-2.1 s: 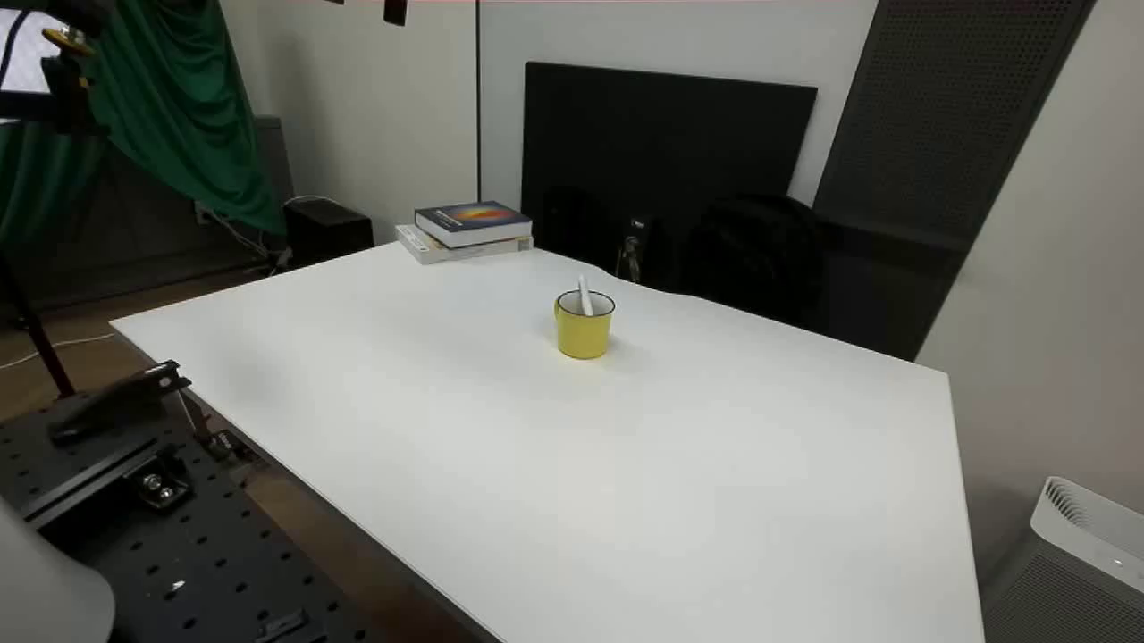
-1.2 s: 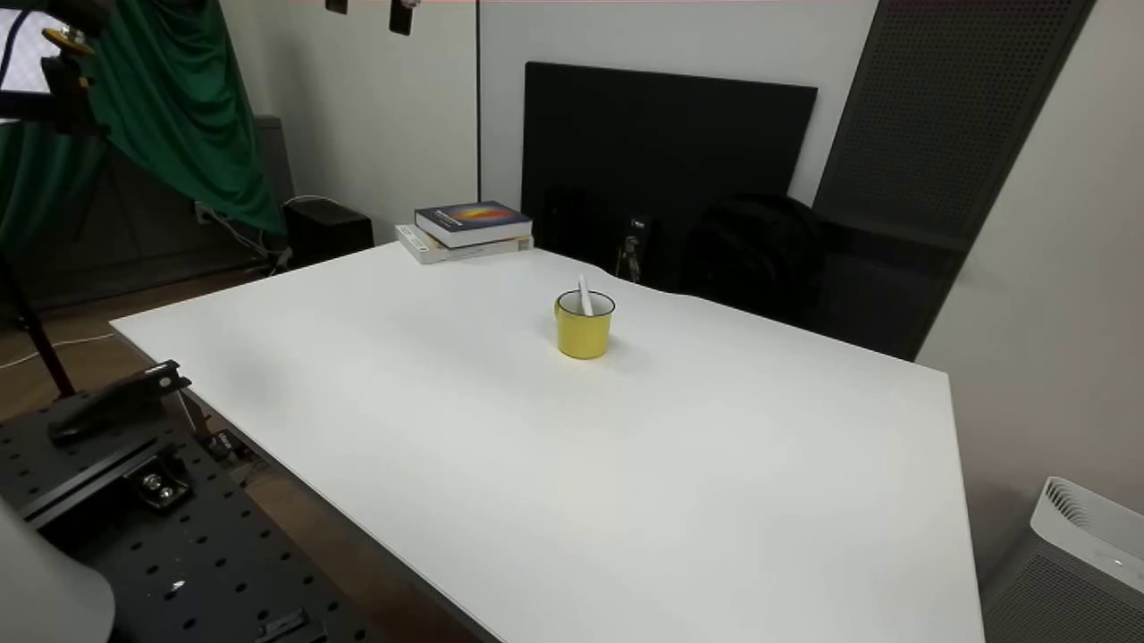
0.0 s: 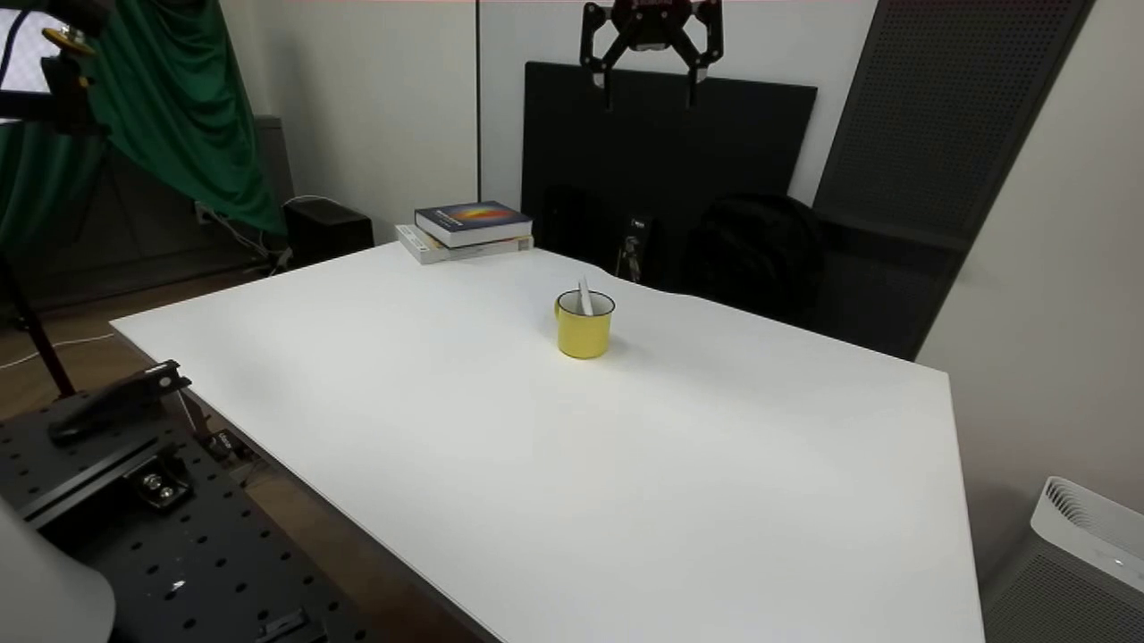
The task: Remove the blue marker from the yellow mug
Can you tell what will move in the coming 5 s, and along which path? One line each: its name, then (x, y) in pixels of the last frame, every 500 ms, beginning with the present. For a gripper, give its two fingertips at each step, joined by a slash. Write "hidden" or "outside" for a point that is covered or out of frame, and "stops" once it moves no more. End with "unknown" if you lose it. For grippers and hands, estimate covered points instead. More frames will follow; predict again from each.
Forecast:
gripper: (689, 106)/(614, 110) (690, 139)/(624, 139) (688, 153)/(625, 150) (673, 174)/(612, 172) (614, 227)/(562, 233) (604, 244)/(557, 255) (611, 258)/(565, 270) (612, 269)/(568, 281) stops

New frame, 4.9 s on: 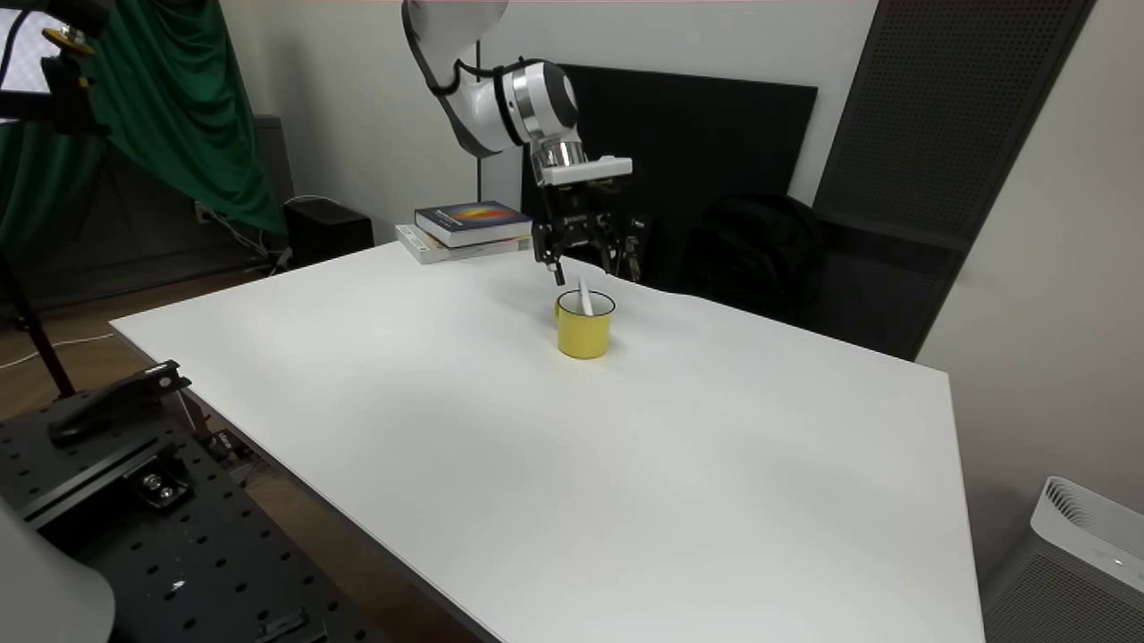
white marker with blue cap: (588, 311) (588, 311) (588, 311) (588, 311) (589, 311) (588, 301) (596, 274) (589, 241) (549, 247) (525, 273) (503, 301)
gripper: (609, 273)/(565, 284) (611, 278)/(566, 289) (608, 278)/(563, 289) (603, 279)/(560, 290) (591, 286)/(570, 292) (585, 288)/(577, 290) (597, 253)/(588, 255) (596, 209)/(586, 210) (562, 223)/(552, 220) (532, 235)/(522, 230) (509, 287)/(500, 283)

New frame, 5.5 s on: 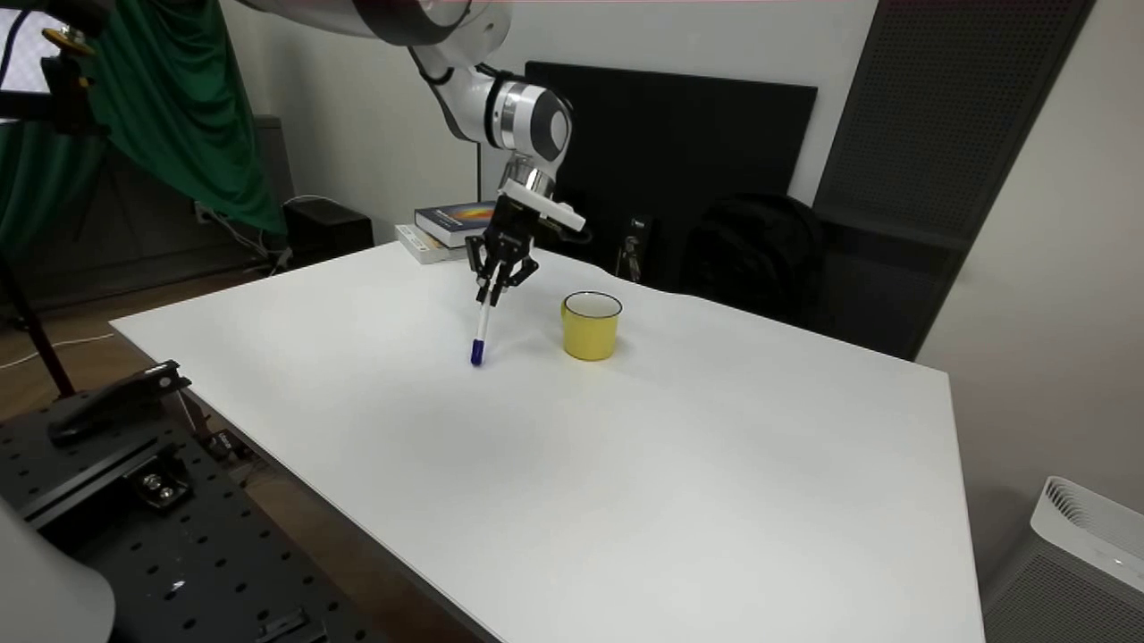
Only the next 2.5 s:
gripper: (492, 306)/(483, 303) (505, 321)/(473, 313) (525, 295)/(479, 287) (537, 257)/(489, 248) (560, 229)/(513, 222) unknown

